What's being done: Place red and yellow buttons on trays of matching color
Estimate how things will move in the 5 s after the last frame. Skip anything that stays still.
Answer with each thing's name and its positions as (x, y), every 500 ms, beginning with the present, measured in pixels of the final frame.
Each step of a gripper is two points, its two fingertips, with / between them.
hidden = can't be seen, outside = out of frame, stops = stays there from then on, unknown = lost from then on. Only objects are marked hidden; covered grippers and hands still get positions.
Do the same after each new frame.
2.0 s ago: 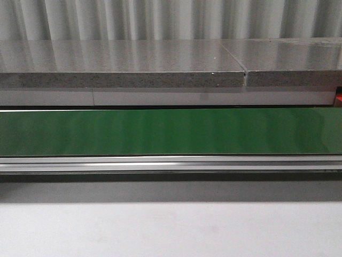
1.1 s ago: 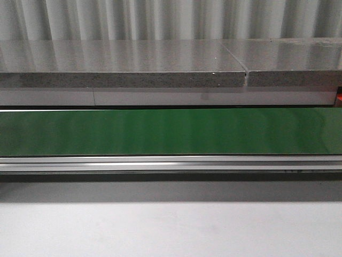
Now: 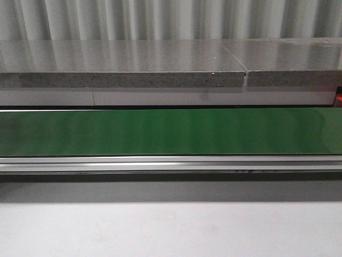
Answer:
red mushroom push button: hidden hidden (1, 110) (16, 108) (31, 107) (48, 105) (68, 105) (85, 105) (104, 105) (122, 105) (139, 105)

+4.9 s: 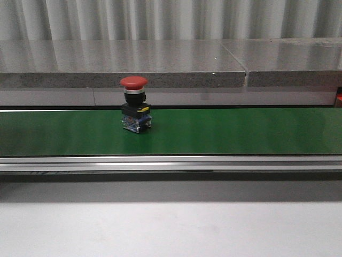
red mushroom push button: (136, 105) (154, 105) (172, 104) (189, 104) (208, 104) (227, 104) (246, 104) (289, 82) hidden hidden hidden
yellow mushroom push button: hidden hidden (3, 111) (14, 109) (33, 109) (51, 109) (70, 109) (89, 109) (108, 108) (128, 108) (147, 108)
robot's right gripper: outside outside outside outside outside (255, 35)/(289, 39) (238, 83)/(268, 84) (249, 82)/(267, 83) outside outside outside

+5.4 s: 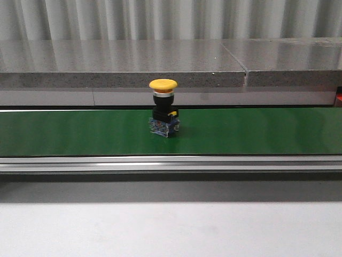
yellow mushroom push button: (164, 108) (182, 108) (203, 108) (222, 108) (241, 107) (260, 107) (296, 78) hidden hidden hidden hidden
robot's right gripper: outside outside outside outside (276, 36)/(310, 42) (254, 95)/(276, 89) (269, 81)/(283, 78) outside outside stops

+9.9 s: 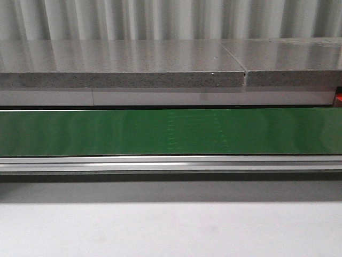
yellow mushroom push button: hidden hidden hidden hidden hidden hidden hidden hidden (3, 107) (15, 107) (29, 107)

